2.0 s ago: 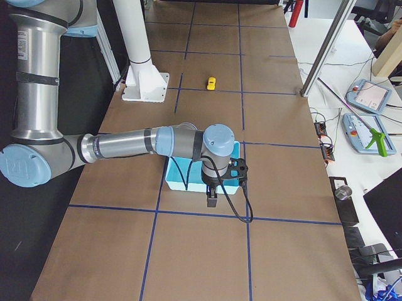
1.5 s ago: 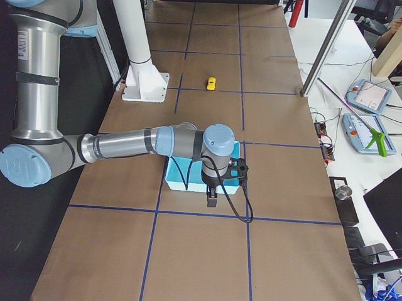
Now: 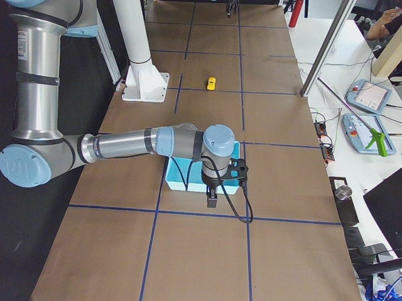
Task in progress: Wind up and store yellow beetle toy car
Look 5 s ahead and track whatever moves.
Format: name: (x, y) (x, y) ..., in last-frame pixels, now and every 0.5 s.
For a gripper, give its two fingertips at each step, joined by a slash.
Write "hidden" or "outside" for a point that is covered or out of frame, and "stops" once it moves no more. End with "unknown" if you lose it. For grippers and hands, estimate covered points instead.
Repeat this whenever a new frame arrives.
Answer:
robot's left gripper: (234, 18)/(229, 22) (234, 34)/(226, 37) (225, 57)/(215, 56) (220, 73)/(208, 73) (215, 79)/(201, 79) (216, 79)/(202, 78) (216, 83)/(202, 82) (215, 88)/(202, 87) (215, 90)/(203, 89) (213, 91)/(206, 91) (214, 91)/(207, 91)

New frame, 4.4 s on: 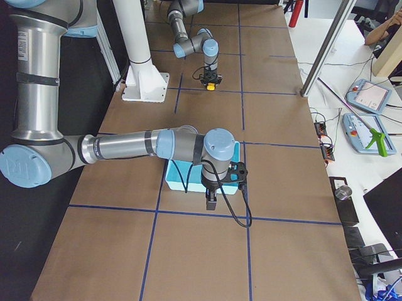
robot's left gripper: (213, 91)/(206, 91) (213, 91)/(206, 91) (217, 92)/(210, 92) (222, 92)/(214, 92) (219, 94)/(212, 94) stops

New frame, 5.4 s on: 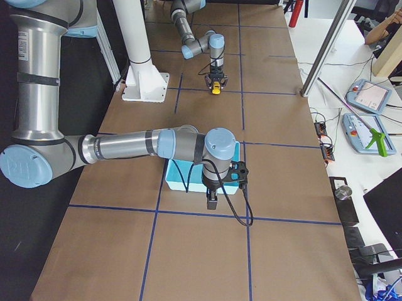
robot's left gripper: (218, 95)/(211, 95) (218, 93)/(211, 93) (218, 90)/(210, 90) (218, 87)/(211, 87) (218, 85)/(211, 85) (219, 85)/(209, 84) (220, 84)/(208, 84) (220, 84)/(208, 83) (220, 83)/(208, 83) (224, 79)/(212, 79) (233, 69)/(221, 71)

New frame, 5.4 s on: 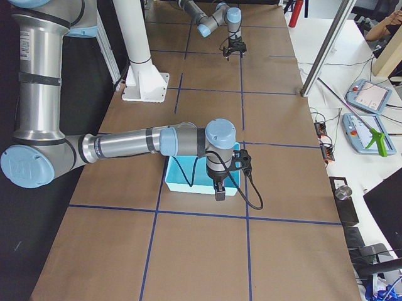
yellow beetle toy car: hidden hidden (207, 137) (207, 137) (207, 137) (207, 137) (207, 137) (207, 137) (207, 133) (205, 127) (205, 144)
robot's left gripper: (239, 62)/(227, 65) (241, 55)/(229, 58) (242, 38)/(232, 42) (233, 23)/(225, 27) (230, 12)/(224, 17) (227, 2)/(223, 6) outside/(224, 3) stops
robot's right gripper: (215, 175)/(219, 197) (214, 151)/(223, 169) (210, 132)/(222, 145) (203, 127)/(218, 134) (197, 132)/(213, 136) (198, 138)/(214, 142) (200, 140)/(215, 144) (203, 141)/(212, 143) (202, 129)/(210, 131) (202, 126)/(211, 128) (196, 149)/(205, 150)

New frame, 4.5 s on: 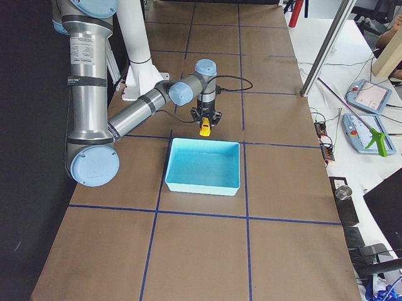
yellow beetle toy car: (205, 127) (205, 145) (205, 164) (206, 171) (207, 172) (208, 173) (208, 173) (208, 172) hidden hidden hidden
robot's right gripper: (202, 127)/(210, 129) (196, 150)/(205, 151) (200, 168)/(209, 170) (202, 172)/(211, 174) (204, 172)/(212, 174) (203, 172)/(213, 174) (200, 162)/(217, 166) (202, 156)/(220, 163) (202, 164)/(218, 177) (197, 178)/(204, 199) (200, 186)/(197, 209)

